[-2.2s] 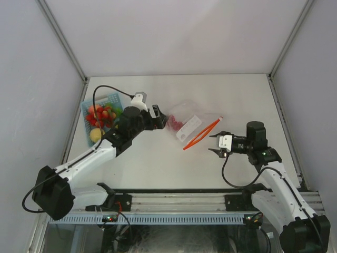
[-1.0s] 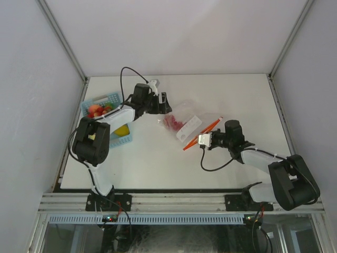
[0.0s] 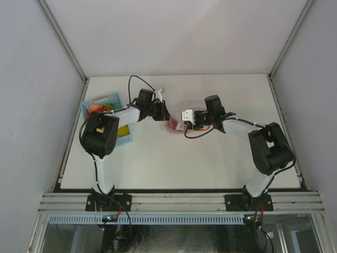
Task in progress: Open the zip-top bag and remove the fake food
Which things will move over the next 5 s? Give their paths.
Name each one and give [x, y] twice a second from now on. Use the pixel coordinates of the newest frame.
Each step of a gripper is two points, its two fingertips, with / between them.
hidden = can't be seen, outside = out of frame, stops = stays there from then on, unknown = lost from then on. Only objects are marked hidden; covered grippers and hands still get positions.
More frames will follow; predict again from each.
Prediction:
clear zip-top bag with orange zipper: [185, 119] [182, 120] [179, 122] [177, 124] [178, 126] [187, 128] [194, 133] [196, 136] [197, 134] [197, 131] [197, 130]
bunch of fake red grapes: [173, 125] [176, 128] [175, 130] [175, 131] [176, 132] [188, 131] [196, 132] [199, 132] [199, 130] [198, 128] [199, 127]
robot's left gripper: [172, 120]/[172, 120] [172, 122]/[173, 122] [173, 123]/[173, 123] [171, 123]/[172, 123] [167, 124]/[168, 124] [165, 127]/[166, 127] [166, 126]/[166, 126] [164, 122]/[167, 121] [160, 108]/[167, 111] [160, 108]/[169, 122] [176, 122]/[181, 138]
robot's right gripper: [185, 126]/[184, 119] [179, 130]/[178, 120] [177, 135]/[179, 126] [176, 137]/[179, 129] [177, 134]/[178, 133] [189, 131]/[189, 129] [195, 131]/[195, 130] [199, 131]/[199, 130] [199, 130]/[200, 129] [198, 126]/[199, 125] [198, 126]/[199, 125]

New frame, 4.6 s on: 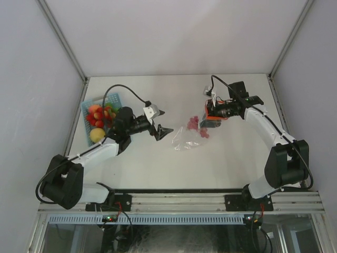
clear zip-top bag with orange zipper: [196, 130] [198, 130] [199, 129] [191, 131] [182, 123] [180, 121] stops
bunch of fake red grapes: [198, 127] [199, 127] [199, 127] [204, 126] [207, 122] [208, 121] [200, 119] [175, 115] [151, 111] [132, 108] [118, 108]
robot's left gripper: [165, 113]/[173, 129] [178, 123]/[182, 138] [183, 132]/[185, 138] [176, 136]/[176, 136] [161, 126]/[161, 126] [153, 115]/[155, 116] [136, 97]/[148, 99] [112, 99]/[128, 98] [85, 109]/[105, 103] [78, 114]/[98, 106] [71, 119]/[92, 110]
robot's right gripper: [198, 126]/[198, 125] [199, 125]/[199, 124] [199, 125]/[199, 124] [200, 123]/[201, 122] [208, 120]/[208, 119] [210, 120]/[211, 119] [205, 117]/[205, 116] [179, 112]/[179, 111] [152, 110]/[152, 108] [130, 109]/[130, 108] [117, 107]/[117, 105]

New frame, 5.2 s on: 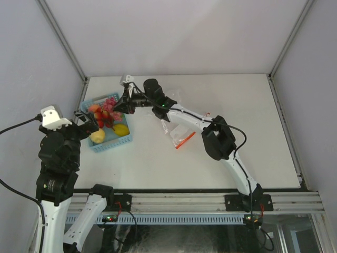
bunch of fake red grapes: [112, 109] [110, 133] stops
robot's left gripper: [69, 119]/[91, 111] [68, 119]/[90, 111] [74, 122]/[95, 114] [94, 121]/[112, 113] [111, 114]/[126, 107] [108, 99]/[124, 91] [93, 77]/[110, 68] [92, 81]/[111, 75] [94, 91]/[113, 87] [97, 99]/[116, 95] [96, 100]/[115, 96]
robot's right gripper: [112, 110]/[113, 108] [110, 116]/[115, 104] [121, 108]/[126, 97] [152, 97]/[159, 85] [195, 96]/[205, 84] [228, 90]/[242, 82] [247, 84]/[263, 78] [253, 80]/[275, 77] [256, 79]/[279, 79] [254, 82]/[277, 81] [254, 82]/[276, 81]

